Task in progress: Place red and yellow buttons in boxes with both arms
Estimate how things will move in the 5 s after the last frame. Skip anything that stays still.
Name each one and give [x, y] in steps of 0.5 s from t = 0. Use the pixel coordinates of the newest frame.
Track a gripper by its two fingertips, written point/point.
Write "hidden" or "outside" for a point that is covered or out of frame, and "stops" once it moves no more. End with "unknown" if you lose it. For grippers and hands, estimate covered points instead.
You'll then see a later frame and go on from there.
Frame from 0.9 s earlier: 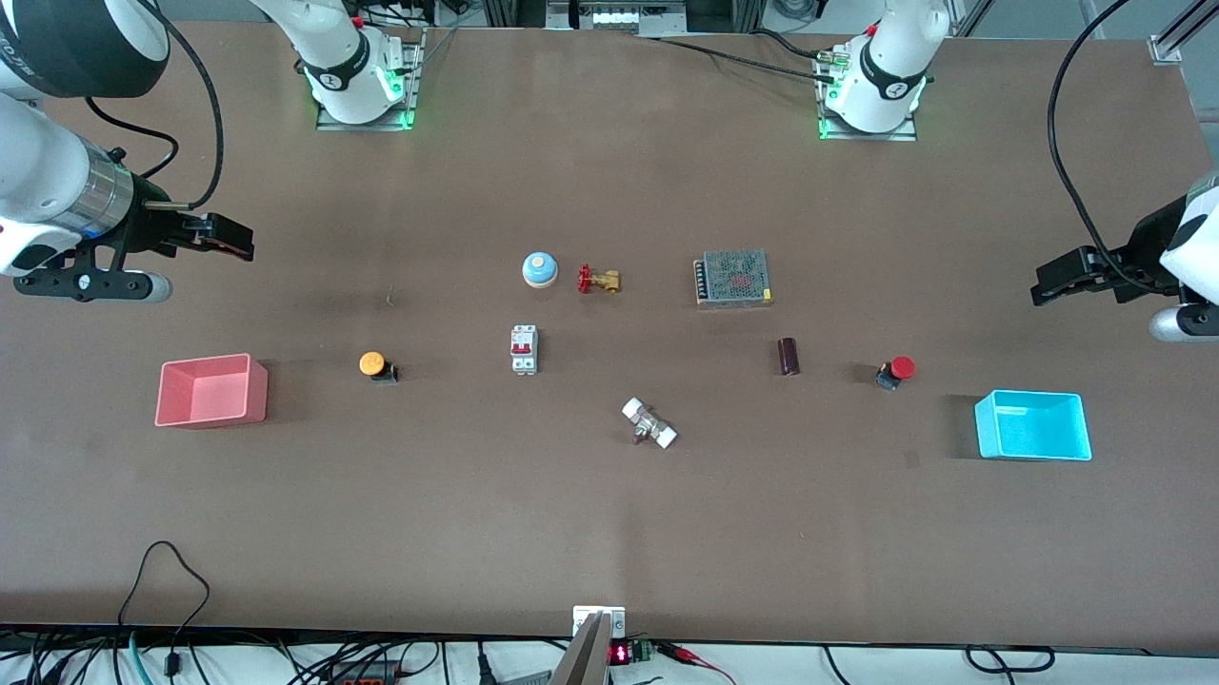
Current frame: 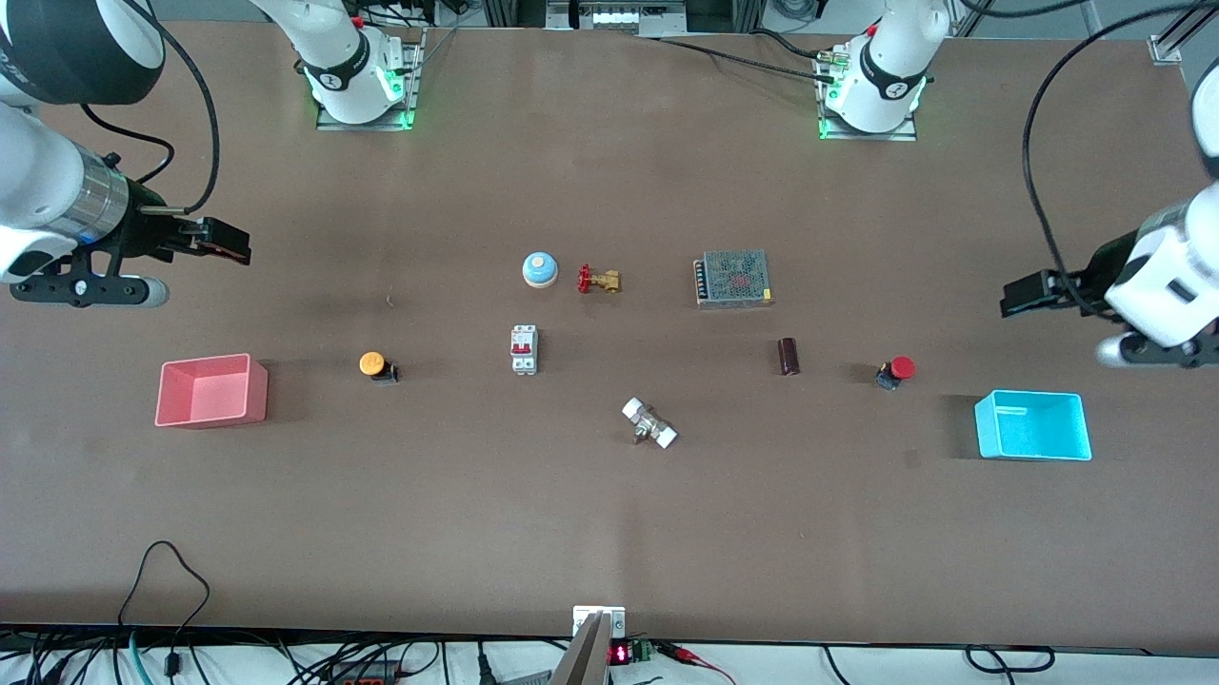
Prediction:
yellow push button: [377, 365] [377, 365] [377, 365] [377, 365] [377, 365] [377, 365] [377, 365] [368, 368] [341, 374] [196, 368] [190, 380]
red push button: [895, 371] [895, 371] [895, 371] [895, 371] [895, 371] [895, 371] [911, 377] [973, 372] [1053, 359] [1061, 402] [1057, 418]
robot's left gripper: [1003, 310]/[1075, 310] [944, 362]/[1004, 361] [905, 368]/[958, 373] [884, 363]/[933, 374] [875, 358]/[922, 374] [879, 360]/[913, 373] [891, 368]/[909, 375] [978, 358]/[1000, 363] [1048, 347]/[1070, 348] [1053, 394]/[1075, 394] [1049, 412]/[1071, 412]
robot's right gripper: [172, 255]/[241, 257] [203, 278]/[268, 280] [261, 329]/[319, 330] [320, 345]/[374, 340] [339, 367]/[391, 362] [350, 376]/[400, 372] [357, 378]/[400, 374] [367, 379]/[389, 378] [339, 389]/[362, 387] [182, 384]/[209, 378] [182, 393]/[207, 388]

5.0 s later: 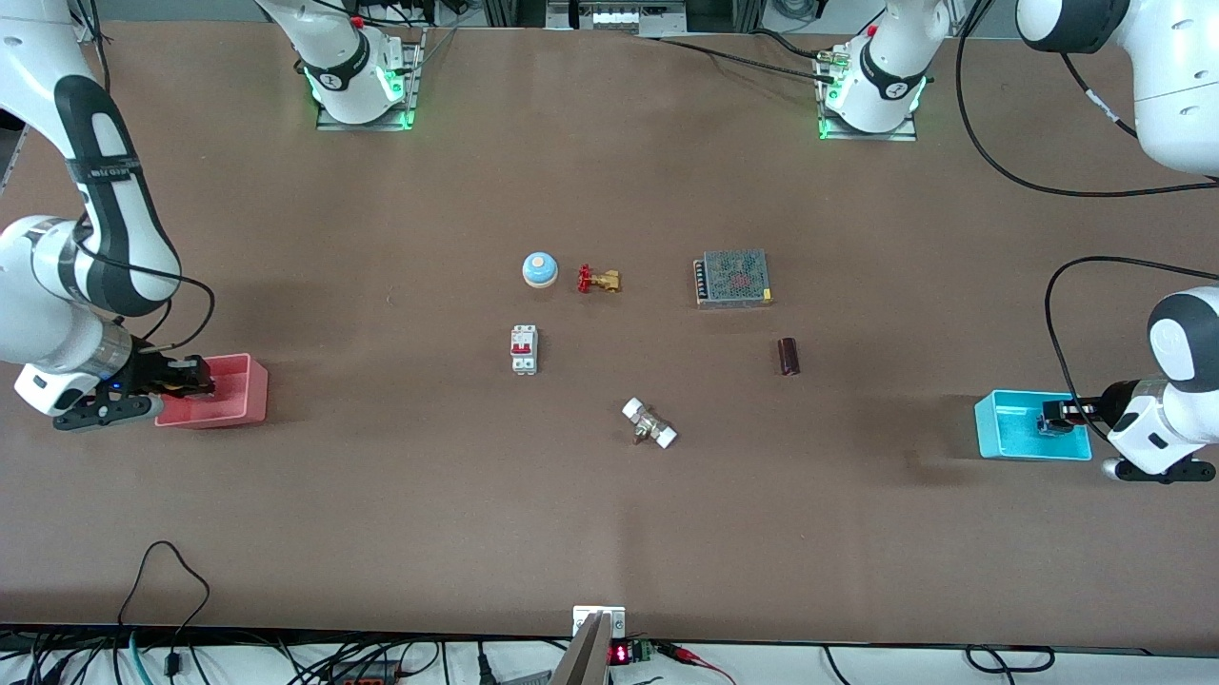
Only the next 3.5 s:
red push button: [1057, 419] [1042, 422] [1031, 425] stops
robot's left gripper: [1049, 412]/[1070, 412] [1031, 412]/[1050, 412] [1020, 419]/[1040, 419] [1012, 423]/[1044, 422] [1043, 428]/[1098, 427] [1042, 373]/[1107, 375] [1037, 294]/[1107, 294] [1043, 264]/[1115, 263]
robot's right gripper: [185, 394]/[209, 389] [199, 403]/[222, 399] [200, 404]/[225, 399] [200, 404]/[232, 397] [166, 404]/[219, 393] [126, 363]/[192, 352] [61, 289]/[146, 276] [73, 275]/[154, 266]

